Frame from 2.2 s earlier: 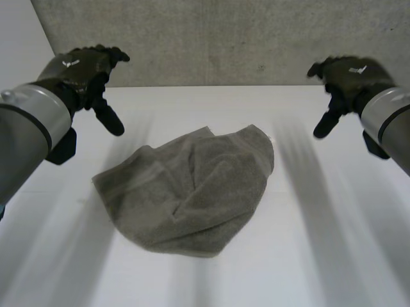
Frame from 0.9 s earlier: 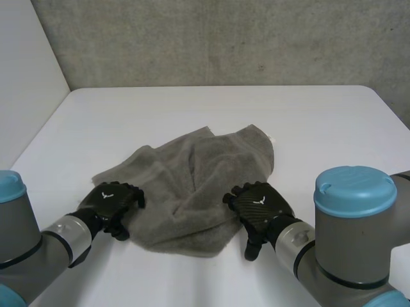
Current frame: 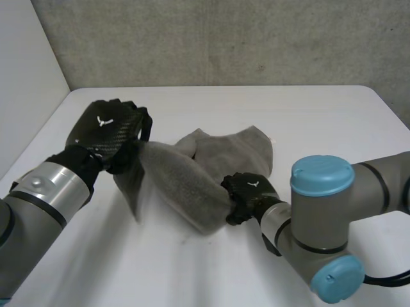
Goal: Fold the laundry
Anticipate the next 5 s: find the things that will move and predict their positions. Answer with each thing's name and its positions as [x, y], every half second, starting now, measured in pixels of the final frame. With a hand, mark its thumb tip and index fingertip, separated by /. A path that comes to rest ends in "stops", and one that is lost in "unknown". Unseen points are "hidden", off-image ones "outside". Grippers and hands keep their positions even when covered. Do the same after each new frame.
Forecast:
gray towel: [195, 171] [221, 159] [207, 191] [206, 191] [206, 188] [211, 181] [204, 117] [186, 16] [195, 114] [204, 174] [216, 177]
left robot hand: [131, 153]/[145, 139] [128, 152]/[138, 138] [144, 191]/[155, 176] [138, 192]/[148, 177] [135, 194]/[145, 180] [131, 192]/[141, 178] outside outside outside [124, 206]/[135, 184] [116, 205]/[130, 178]
right robot hand: [231, 219]/[225, 192] [291, 126]/[272, 102] [269, 183]/[246, 150] [298, 224]/[270, 172] [300, 215]/[279, 173] [307, 171]/[290, 142] outside outside outside [321, 198]/[305, 177] [349, 190]/[336, 172]

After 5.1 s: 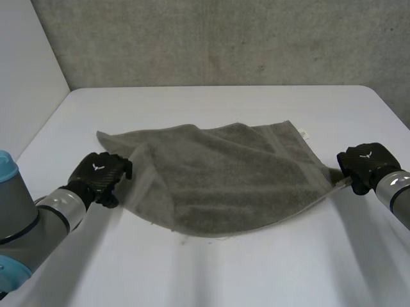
gray towel: [218, 178] [218, 178] [218, 178] [215, 170] [216, 170] [218, 173] [221, 175] [221, 178] stops
left robot hand: [114, 205]/[129, 177] [118, 201]/[133, 173] [119, 199]/[130, 179] [96, 187]/[105, 169] [96, 175]/[105, 159] [104, 165]/[112, 149] [112, 154]/[118, 140] [113, 166]/[124, 143] [113, 183]/[130, 149] [116, 198]/[131, 165] [81, 214]/[104, 170]
right robot hand: [355, 189]/[343, 171] [352, 193]/[339, 175] [350, 196]/[337, 178] [352, 197]/[338, 178] [344, 184]/[332, 167] [334, 168]/[325, 152] [324, 152]/[317, 138] [318, 162]/[308, 141] [314, 178]/[299, 149] [271, 199]/[251, 160] [315, 195]/[295, 153]

